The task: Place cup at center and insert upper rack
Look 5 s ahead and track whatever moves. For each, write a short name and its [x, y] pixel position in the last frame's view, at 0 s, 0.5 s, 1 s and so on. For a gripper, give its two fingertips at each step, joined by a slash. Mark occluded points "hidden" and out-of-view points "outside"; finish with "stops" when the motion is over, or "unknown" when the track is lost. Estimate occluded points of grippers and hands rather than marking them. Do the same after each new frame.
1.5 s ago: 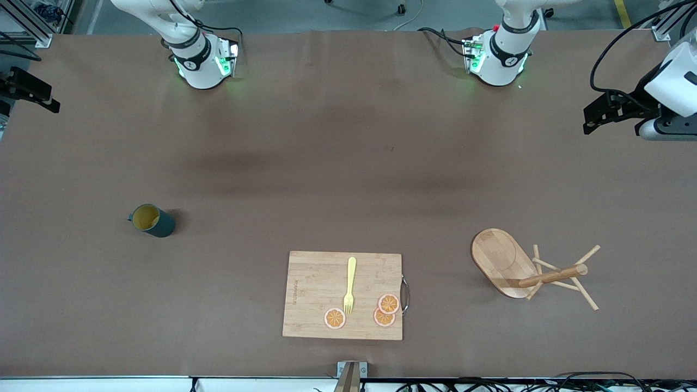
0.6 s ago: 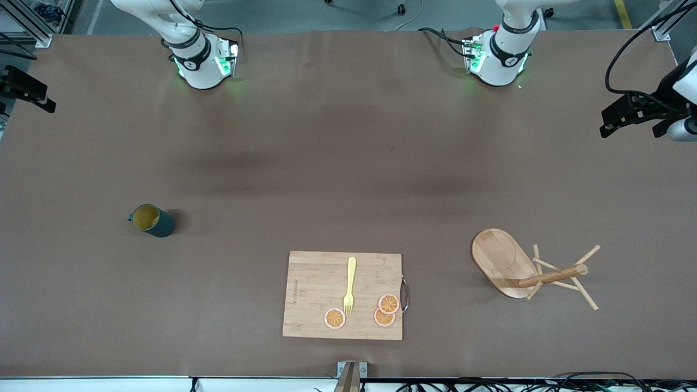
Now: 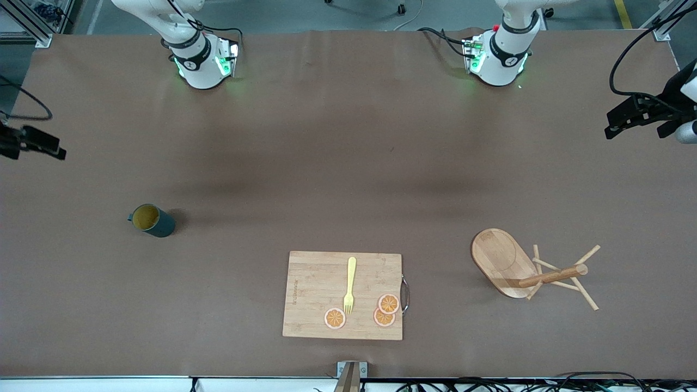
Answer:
dark teal cup: [153, 220] [153, 220] [153, 220] [153, 220] [153, 220] [181, 214] [210, 208] [260, 194] [321, 174] [346, 168] [359, 175]
robot's left gripper: [609, 135]/[657, 134] [605, 140]/[653, 139] [601, 142]/[649, 141] [604, 142]/[651, 141] [603, 142]/[651, 141] [604, 142]/[651, 141] [604, 142]/[651, 141] [604, 142]/[651, 141] [601, 145]/[648, 144] [595, 150]/[640, 149] [585, 154]/[630, 155]
robot's right gripper: [19, 155]/[62, 156] [49, 196]/[87, 189] [95, 217]/[125, 203] [121, 233]/[147, 217] [138, 232]/[153, 223] [144, 224]/[145, 224] [174, 216]/[176, 216] [258, 196]/[259, 195] [312, 176]/[313, 175] [333, 168]/[334, 167] [347, 179]/[348, 179]

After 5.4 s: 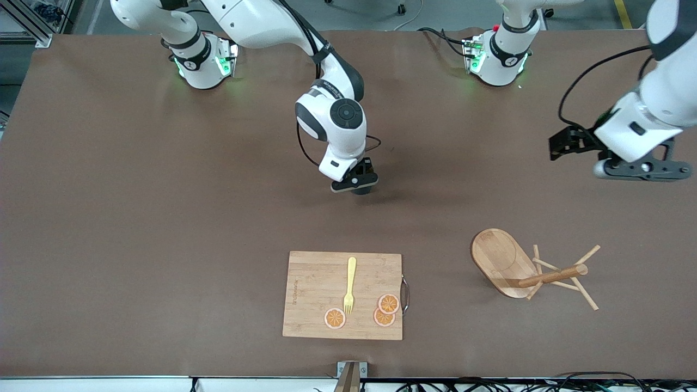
robot's left gripper: [553, 157]/[597, 159] [499, 151]/[542, 147] [458, 140]/[497, 129] [395, 121]/[430, 105] [343, 126]/[371, 107] [324, 143]/[346, 126] [324, 160]/[343, 144] [336, 167]/[352, 152] [340, 171]/[355, 157] [344, 172]/[354, 163] [348, 172]/[353, 168]
robot's right gripper: [344, 180]/[352, 179] [343, 183]/[370, 176] [314, 194]/[346, 186] [210, 212]/[245, 198] [85, 200]/[124, 193] [39, 192]/[83, 188] [34, 185]/[79, 181] [26, 167]/[71, 163] [16, 148]/[59, 145] [24, 137]/[68, 133] [23, 129]/[68, 125]

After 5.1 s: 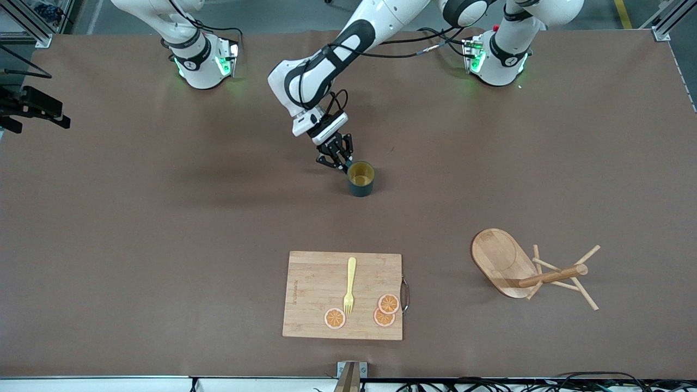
dark teal cup: [360, 179] [368, 186] [389, 193] [429, 203] [469, 213] [501, 228] [515, 238] [523, 244] [535, 249] [541, 254] [537, 259]
robot's left gripper: [348, 173]/[353, 169] [353, 181]/[358, 176] [368, 182]/[374, 177] [413, 194]/[419, 188] [467, 204]/[471, 197] [509, 222]/[511, 214] [529, 234]/[529, 226] [538, 241]/[538, 233] [548, 243]/[547, 236] [561, 246]/[561, 240] [563, 248]/[562, 238]
robot's right gripper: [22, 128]/[67, 124] [18, 121]/[63, 117] [13, 111]/[60, 106] [7, 110]/[55, 105] [7, 109]/[56, 105] [6, 110]/[54, 107] [9, 111]/[57, 108] [11, 113]/[58, 110] [8, 111]/[56, 108] stops

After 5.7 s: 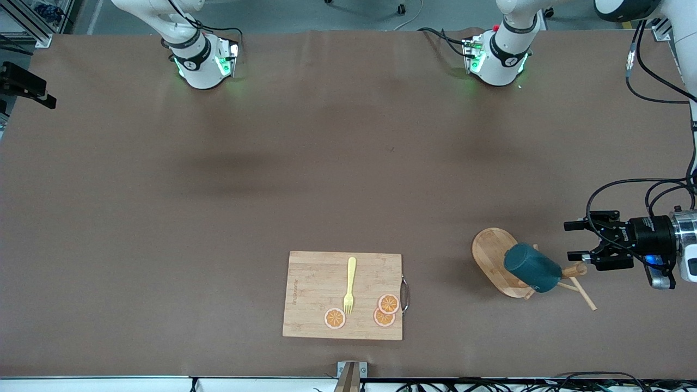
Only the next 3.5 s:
robot's left gripper: [569, 256]/[565, 228] [535, 237]/[545, 212] [512, 225]/[532, 205] [512, 212]/[547, 197] [548, 196]/[590, 185] [562, 164]/[608, 160] [584, 140]/[629, 137] [576, 129]/[622, 128]

